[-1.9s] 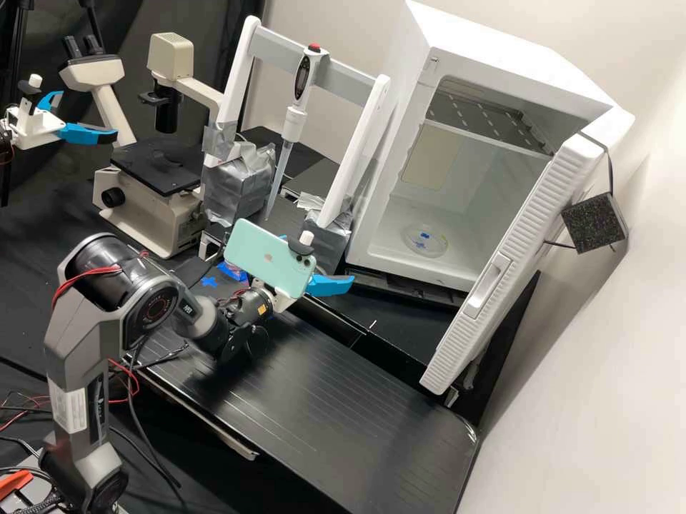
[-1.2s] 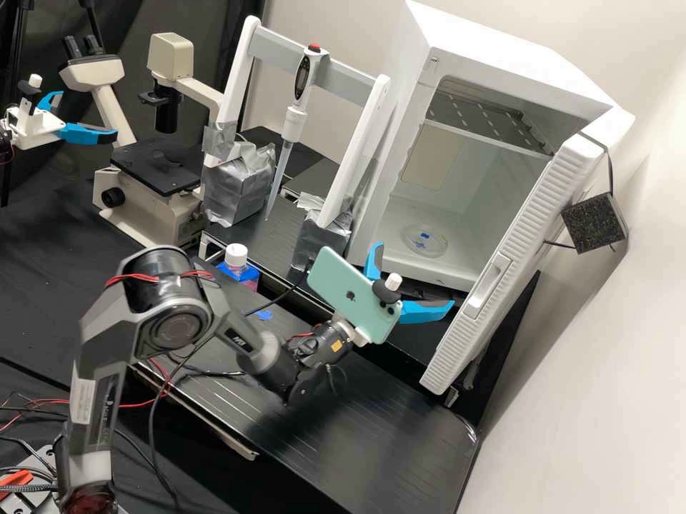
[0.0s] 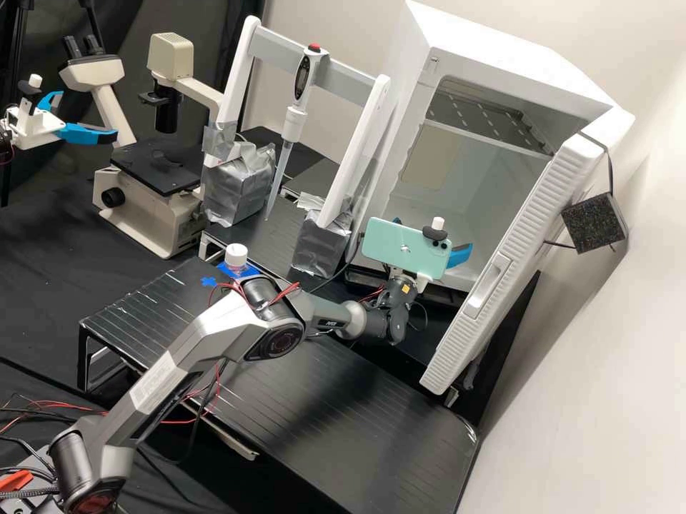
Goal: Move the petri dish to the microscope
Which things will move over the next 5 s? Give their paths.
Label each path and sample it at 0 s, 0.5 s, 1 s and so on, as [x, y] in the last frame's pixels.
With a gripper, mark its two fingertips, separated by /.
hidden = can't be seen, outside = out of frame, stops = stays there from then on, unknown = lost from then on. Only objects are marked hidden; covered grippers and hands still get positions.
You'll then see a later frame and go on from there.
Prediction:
robot's right gripper: [474, 249]/[397, 221] [472, 243]/[396, 220] [466, 241]/[391, 220] [459, 235]/[411, 222] [460, 236]/[411, 222] [460, 237]/[412, 224] [473, 249]/[399, 227] [475, 252]/[402, 230] [488, 258]/[411, 231] [504, 251]/[426, 224] [510, 266]/[437, 226]

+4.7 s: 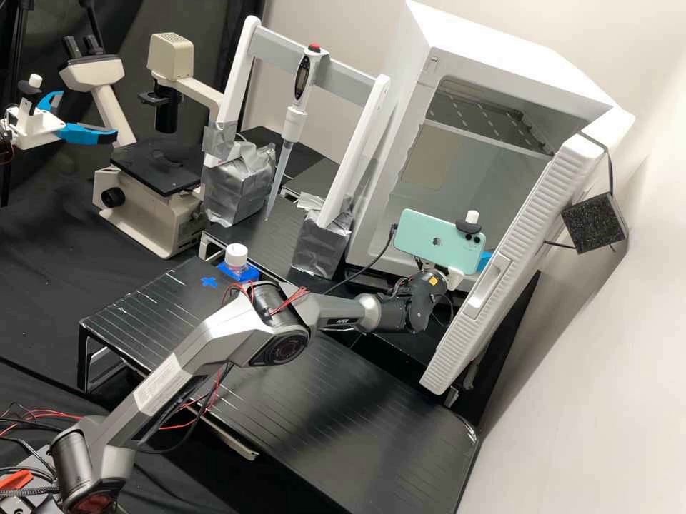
robot's right gripper: [517, 256]/[440, 222] [502, 272]/[429, 231] [472, 236]/[393, 203] [467, 232]/[390, 203] [478, 249]/[404, 219] [476, 252]/[404, 222] [467, 245]/[420, 224] [468, 246]/[421, 225] [468, 246]/[421, 225] [470, 250]/[423, 228] [479, 272]/[429, 247]

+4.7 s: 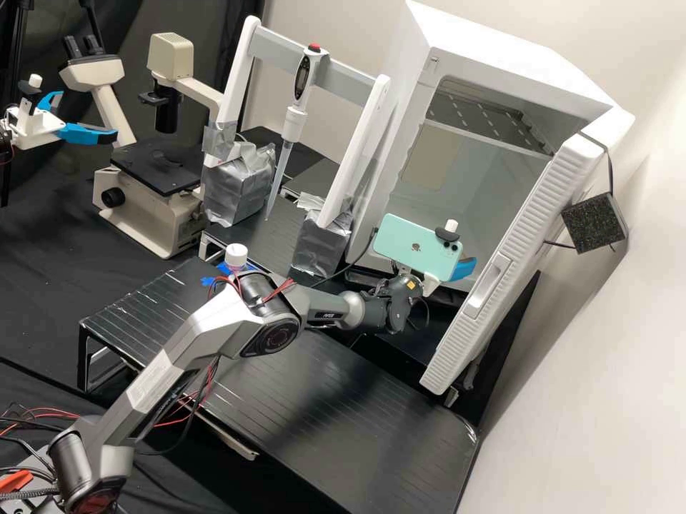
clear petri dish: hidden hidden [390, 270] [317, 249] [224, 186] [163, 148] [155, 144] [146, 136] hidden hidden hidden
robot's right gripper: [476, 259]/[429, 236] [474, 274]/[422, 251] [419, 277]/[362, 259] [365, 262]/[304, 248] [270, 175]/[201, 175] [191, 130]/[117, 140] [200, 135]/[128, 143] [177, 117]/[107, 124] [176, 141]/[114, 142] [185, 146]/[127, 143] [182, 150]/[127, 148]

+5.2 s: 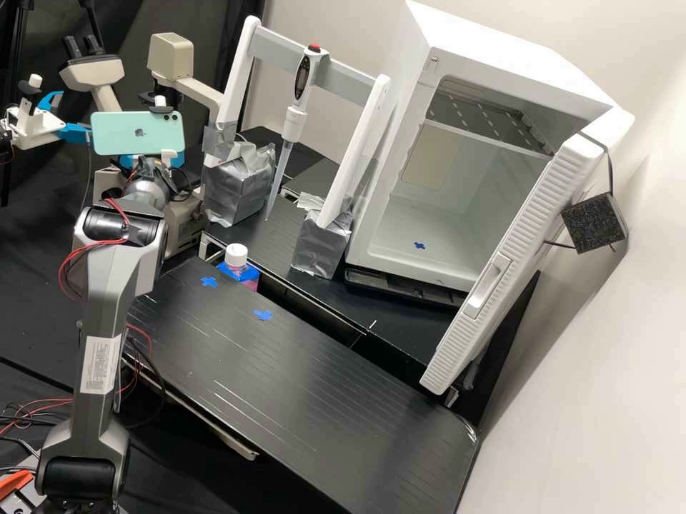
robot's right gripper: [181, 149]/[127, 147] [178, 147]/[125, 147] [187, 153]/[135, 149] [196, 158]/[144, 153] [194, 157]/[143, 153] [206, 158]/[128, 153] [204, 159]/[125, 155] [191, 161]/[107, 155] [190, 156]/[97, 148] [260, 198]/[164, 181] [303, 269]/[220, 223]

